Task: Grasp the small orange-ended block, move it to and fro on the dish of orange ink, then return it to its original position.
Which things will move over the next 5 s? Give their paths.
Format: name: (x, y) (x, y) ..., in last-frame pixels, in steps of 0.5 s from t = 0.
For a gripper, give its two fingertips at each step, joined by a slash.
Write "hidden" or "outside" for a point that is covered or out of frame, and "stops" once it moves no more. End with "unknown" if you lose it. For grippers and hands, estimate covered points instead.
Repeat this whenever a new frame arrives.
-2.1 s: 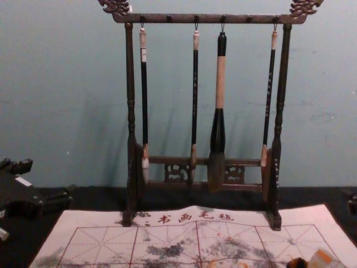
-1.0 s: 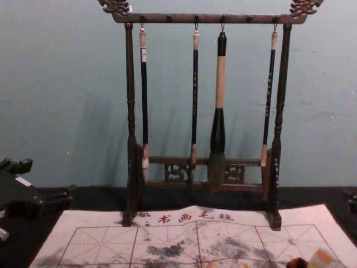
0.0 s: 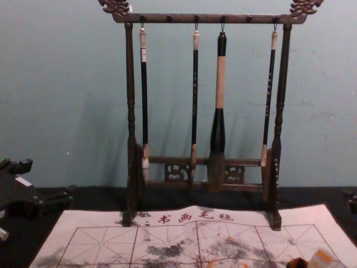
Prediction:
robot's right gripper: (348, 192)/outside (345, 189)/outside (344, 197)/outside (328, 239)/outside (315, 267)/(344, 230) outside/(334, 237) outside/(334, 240) outside/(333, 241) (312, 265)/(327, 247) (321, 258)/(324, 254) (321, 258)/(325, 254)

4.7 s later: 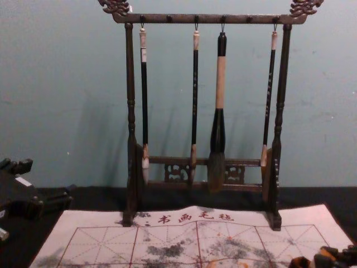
small orange-ended block: (320, 263) (320, 263) (320, 259) (315, 232) (286, 214) (247, 249) (235, 266) hidden hidden (212, 266) (224, 265)
robot's right gripper: (321, 258)/(324, 254) (321, 258)/(325, 254) (322, 252)/(326, 248) (327, 220)/(331, 216) (291, 200)/(294, 196) (250, 236)/(253, 231) outside/(234, 262) outside outside outside/(210, 264) (223, 262)/(226, 256)

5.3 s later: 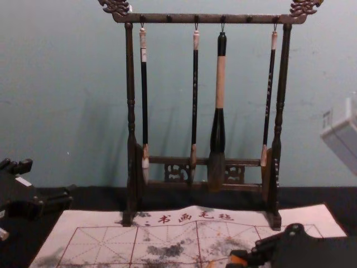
small orange-ended block: (235, 266) hidden hidden (208, 266) (216, 263) (233, 264) hidden hidden (205, 266) (220, 264) hidden
robot's right gripper: (232, 266)/(234, 259) outside outside outside/(206, 262) (213, 259)/(216, 253) (232, 267)/(234, 260) outside outside outside/(202, 262) (216, 262)/(218, 256) outside/(240, 262)

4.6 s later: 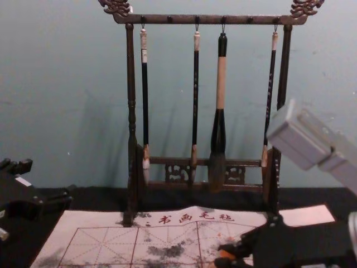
small orange-ended block: (223, 264) hidden hidden hidden hidden (213, 265) (228, 266) (231, 267) (251, 248) (277, 224) (296, 235)
robot's right gripper: (221, 263)/(223, 256) outside/(241, 265) outside outside outside (210, 267)/(212, 260) outside/(227, 262) outside/(228, 265) (231, 253)/(233, 247) (277, 212)/(279, 207) (321, 211)/(324, 206)

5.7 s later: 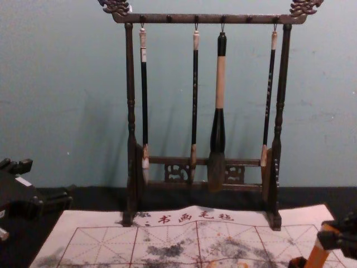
small orange-ended block: (322, 250) (318, 254) (315, 259) (311, 264) stops
robot's right gripper: (324, 235)/(326, 230) (319, 244)/(321, 239) (313, 254)/(315, 249) (310, 262)/(312, 257) (309, 263)/(311, 257) (309, 262)/(311, 257) outside/(312, 250) outside/(316, 241) (289, 239)/(315, 199) (323, 173)/outside (346, 211)/outside

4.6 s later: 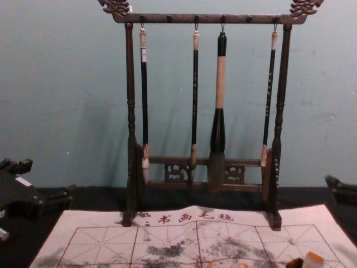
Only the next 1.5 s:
robot's right gripper: (331, 179)/outside (346, 215)/outside stops

